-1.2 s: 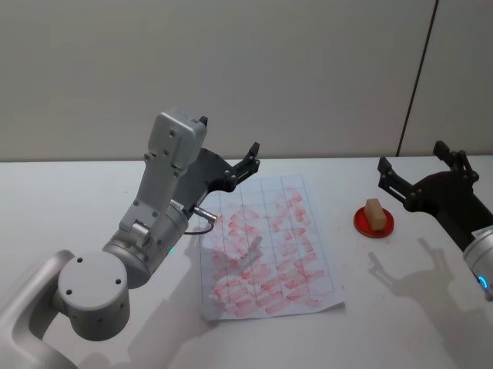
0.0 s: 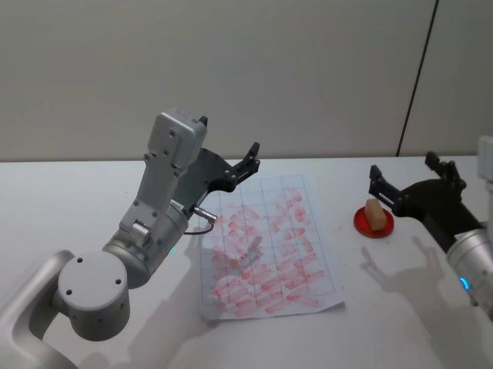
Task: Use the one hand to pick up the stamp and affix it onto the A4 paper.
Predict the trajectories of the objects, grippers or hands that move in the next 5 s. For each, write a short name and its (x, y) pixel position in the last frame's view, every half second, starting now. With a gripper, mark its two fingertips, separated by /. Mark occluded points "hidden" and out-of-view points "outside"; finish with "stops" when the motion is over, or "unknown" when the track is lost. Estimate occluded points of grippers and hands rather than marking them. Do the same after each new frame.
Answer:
wooden stamp: (375, 214) (375, 214) (375, 214) (375, 214) (375, 214) (377, 215) (379, 217) (364, 214) (345, 210) (327, 205) (312, 222)
robot's right gripper: (372, 174)/(424, 161) (364, 188)/(414, 181) (360, 195)/(409, 190) (356, 204)/(403, 200) (363, 208)/(392, 207) (373, 214)/(383, 213) (374, 217)/(384, 217) (371, 201)/(382, 200) (348, 174)/(359, 172) (318, 200)/(329, 197) (306, 225)/(316, 223)

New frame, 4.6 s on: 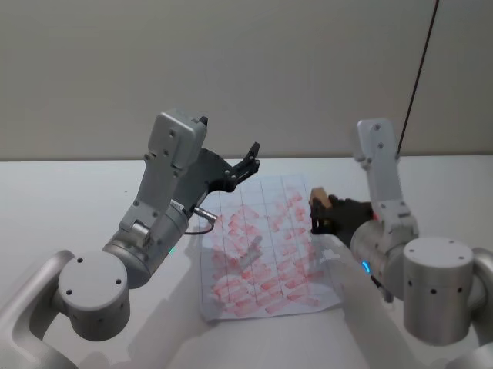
wooden stamp: (323, 204) (309, 227) (298, 236) (299, 240) (298, 239) (297, 239) (306, 234) (328, 223) (351, 212) (367, 207) (373, 211)
robot's right gripper: (315, 205)/(326, 203) (303, 228)/(313, 225) (292, 236)/(302, 233) (294, 242)/(304, 240) (293, 248)/(302, 244) (290, 250)/(300, 247) (292, 234)/(302, 231) (318, 200)/(328, 198) (348, 202)/(359, 201) (363, 208)/(374, 207) (376, 208)/(386, 207)

